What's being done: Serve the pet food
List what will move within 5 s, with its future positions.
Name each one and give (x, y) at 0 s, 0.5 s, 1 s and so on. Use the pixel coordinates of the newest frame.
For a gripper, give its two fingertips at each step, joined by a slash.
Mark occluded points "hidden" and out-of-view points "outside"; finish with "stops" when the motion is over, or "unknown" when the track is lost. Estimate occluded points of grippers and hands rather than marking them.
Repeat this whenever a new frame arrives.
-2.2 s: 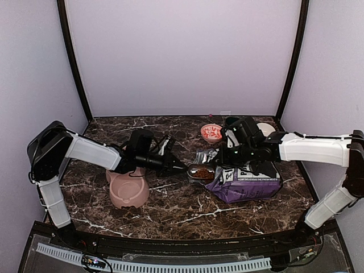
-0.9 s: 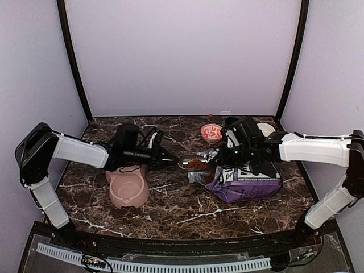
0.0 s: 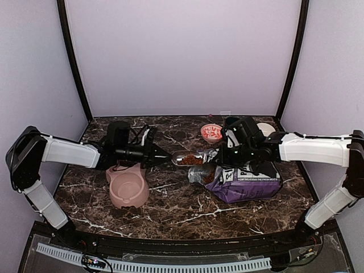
metal scoop: (184, 159) (171, 154) (153, 150) (139, 149) (130, 152) (124, 156) (117, 159) (113, 166) (111, 173) (108, 176) (108, 178)
robot's left gripper: (170, 159)/(171, 157) (157, 155)/(157, 153) (140, 152)/(140, 150) (125, 151)/(125, 150) (115, 154)/(115, 152) (110, 159)/(110, 157) (103, 162)/(104, 160) (99, 169)/(100, 168) (98, 175)/(99, 173) (95, 178)/(96, 176) (95, 179)/(96, 178)

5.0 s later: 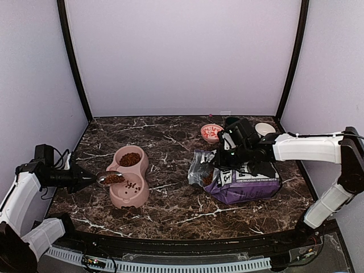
metal scoop: (107, 178) (109, 180) (110, 181) (112, 183) (115, 184) (122, 183) (129, 178) (135, 170) (136, 166) (131, 166) (137, 165)
pink double pet bowl: (128, 177) (128, 177) (128, 177) (128, 177) (128, 177) (129, 177) (133, 173) (139, 166) (140, 163) stops
robot's left gripper: (95, 179)/(96, 178) (97, 181)/(98, 179) (99, 182)/(100, 180) (100, 183)/(101, 181) (103, 183)/(104, 181) (112, 183)/(113, 182) (120, 177)/(122, 176) (125, 169)/(127, 168) (127, 163)/(130, 163) (124, 164)/(126, 164) (128, 161)/(130, 161)
robot's right gripper: (210, 165)/(210, 165) (210, 165)/(210, 165) (210, 166)/(210, 166) (210, 165)/(210, 165) (210, 166)/(210, 166) (212, 165)/(212, 165) (213, 165)/(213, 165) (214, 165)/(214, 165) (216, 164)/(216, 164) stops

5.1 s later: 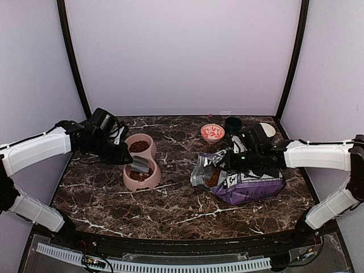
metal scoop: (138, 164) (169, 169) (185, 173) (202, 178) (211, 180) (216, 182) (218, 181) (215, 181) (212, 182) (209, 181) (207, 179)
robot's left gripper: (130, 161)/(132, 161) (157, 165)/(159, 165) (182, 162)/(184, 162) (195, 176)/(197, 176) (205, 179)/(207, 179) (209, 182)/(211, 182) (212, 182)/(213, 181) (209, 181)/(210, 180) (203, 182)/(204, 181) (200, 180)/(201, 180) (198, 179)/(199, 178)

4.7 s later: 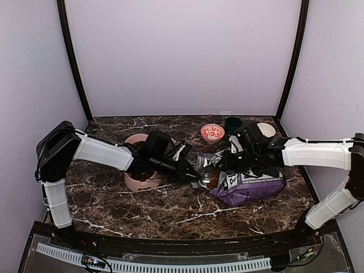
metal scoop: (208, 180) (206, 179) (204, 178) (200, 178) (197, 177) (195, 175) (192, 170) (194, 162) (178, 157) (161, 152) (145, 147)
robot's left gripper: (198, 179)/(200, 179) (197, 178)/(198, 177) (194, 176)/(196, 175) (189, 174)/(190, 173) (183, 176)/(184, 175) (181, 174)/(182, 173) (178, 170)/(178, 169) (178, 163)/(178, 162) (177, 157)/(177, 155) (156, 150)/(156, 148) (131, 149)/(131, 148)

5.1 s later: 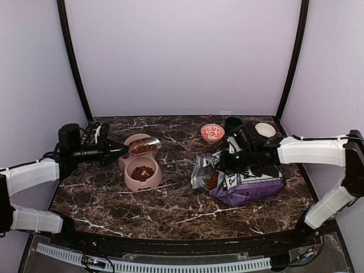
metal scoop: (142, 147) (127, 151) (122, 156) (121, 160) (121, 164) (120, 167) stops
robot's left gripper: (128, 150)/(128, 148) (113, 154)/(113, 152) (109, 160)/(109, 158) (108, 163)/(108, 161) (107, 167)/(108, 165) (107, 169)/(108, 167) stops

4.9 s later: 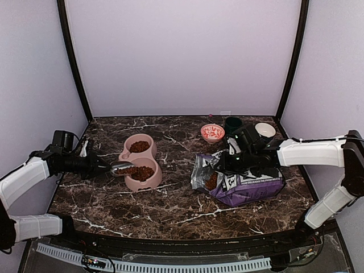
metal scoop: (120, 168) (121, 166) (123, 165) (125, 162) (132, 158) (141, 154) (152, 152) (157, 152) (149, 153) (142, 154) (140, 154)
pink double pet bowl: (141, 163) (141, 163) (141, 163) (141, 163) (141, 163) (141, 163) (141, 163) (139, 163) (134, 163) (129, 164) (126, 164)
robot's left gripper: (109, 169)/(111, 167) (111, 167)/(112, 166) (113, 164)/(115, 163) (115, 160)/(117, 159) (121, 157)/(123, 156) (132, 152)/(135, 152) (147, 151)/(149, 150) (150, 149)/(153, 148) (145, 150)/(147, 150) (136, 153)/(139, 153) (134, 152)/(136, 152)

